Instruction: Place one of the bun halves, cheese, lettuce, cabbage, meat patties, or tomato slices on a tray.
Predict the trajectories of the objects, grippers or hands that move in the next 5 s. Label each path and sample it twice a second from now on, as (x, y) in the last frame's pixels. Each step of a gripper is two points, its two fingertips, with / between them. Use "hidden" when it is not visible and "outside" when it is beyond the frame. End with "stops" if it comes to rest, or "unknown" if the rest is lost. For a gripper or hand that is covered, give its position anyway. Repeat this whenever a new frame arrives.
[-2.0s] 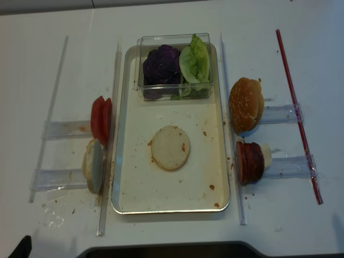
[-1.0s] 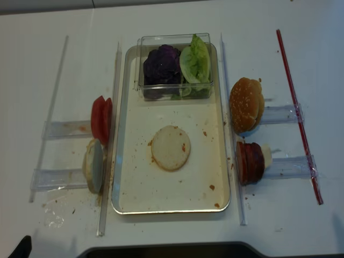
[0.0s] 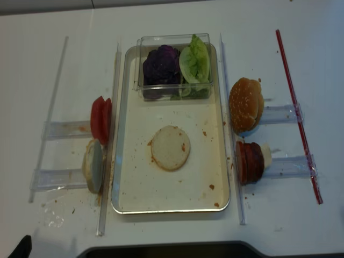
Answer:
right gripper: outside outside (327, 81)/(327, 61) (286, 52)/(284, 34) (243, 37)/(246, 24) (210, 36)/(221, 28) (202, 47)/(217, 40) (195, 57)/(212, 52) (190, 59)/(208, 54) (187, 56)/(206, 49) (187, 58)/(205, 51)

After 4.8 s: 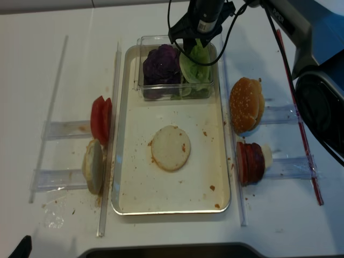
green lettuce leaf: (195, 62) (196, 64) (196, 65) (196, 64) (195, 59) (193, 46) (189, 38) (188, 40) (190, 43) (191, 47) (182, 74)
right gripper: (187, 55)/(205, 47) (188, 62)/(205, 57) (192, 64)/(200, 62) (195, 64)/(198, 63) (195, 55)/(198, 54) (193, 38)/(196, 38) (188, 29)/(191, 28) (188, 30)/(191, 29) (189, 32)/(192, 31) (191, 35)/(194, 34) (182, 60)/(185, 59)

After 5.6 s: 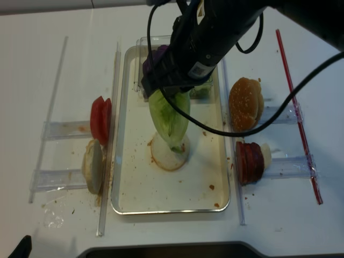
green lettuce leaf: (170, 113) (166, 125) (166, 136) (168, 146) stops
right gripper: (169, 96)/(173, 95) (165, 110)/(168, 109) (165, 123)/(168, 122) (167, 135)/(170, 134) (166, 140)/(173, 137) (160, 135)/(175, 126) (154, 128)/(176, 113) (148, 117)/(174, 103) (148, 106)/(175, 95) (179, 71)/(205, 66) (229, 35)/(254, 35)

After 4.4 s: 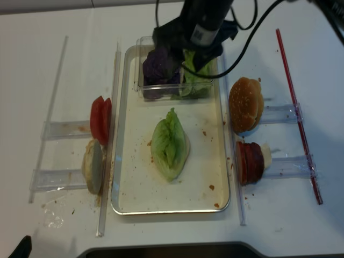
right gripper: (169, 78)/(196, 72) (218, 41)/(243, 41) (275, 12)/(304, 11) (312, 15)/(338, 6) (338, 26)/(341, 48) outside outside outside outside outside outside

